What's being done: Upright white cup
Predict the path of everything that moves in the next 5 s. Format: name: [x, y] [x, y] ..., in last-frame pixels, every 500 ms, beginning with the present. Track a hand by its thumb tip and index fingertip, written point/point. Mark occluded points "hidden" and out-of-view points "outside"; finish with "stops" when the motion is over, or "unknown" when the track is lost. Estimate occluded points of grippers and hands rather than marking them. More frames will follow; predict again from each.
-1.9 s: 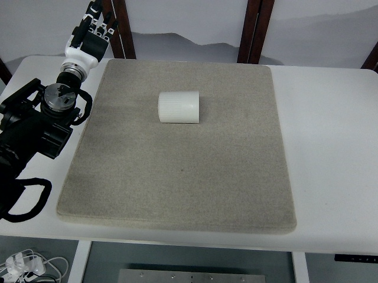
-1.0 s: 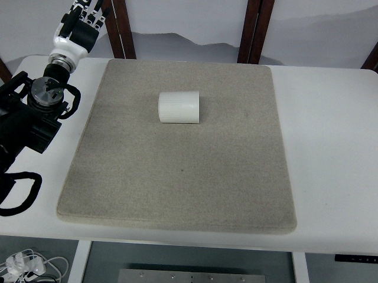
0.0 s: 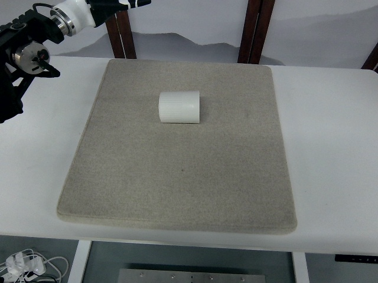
white cup: [179, 107] [179, 107] [179, 107] [179, 107] [179, 107] [179, 107] [178, 107] [182, 93] [186, 68] [177, 56] [167, 68]
black and white robot hand: [150, 2]/[148, 0] [159, 76]/[180, 28] [150, 100]/[178, 62] [168, 111]/[195, 76] [180, 119]/[205, 86] [182, 122]/[206, 91] [181, 121]/[204, 93] [186, 107]/[207, 78] [190, 79]/[206, 46] [178, 64]/[185, 25] [166, 75]/[169, 37]

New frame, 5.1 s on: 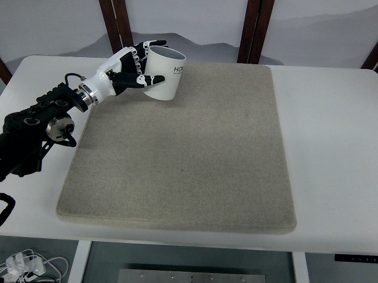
white cup: [164, 73] [152, 77] [158, 90] [162, 93] [166, 96] stops
black and white robot hand: [164, 78]/[166, 42] [154, 81]/[152, 47] [161, 95]/[159, 62] [164, 98]/[162, 66] [165, 97]/[160, 62] [157, 82]/[151, 43] [138, 44]/[127, 12] [120, 16]/[102, 0] [100, 6]/[78, 0] [104, 22]/[99, 8] [100, 22]/[109, 6]

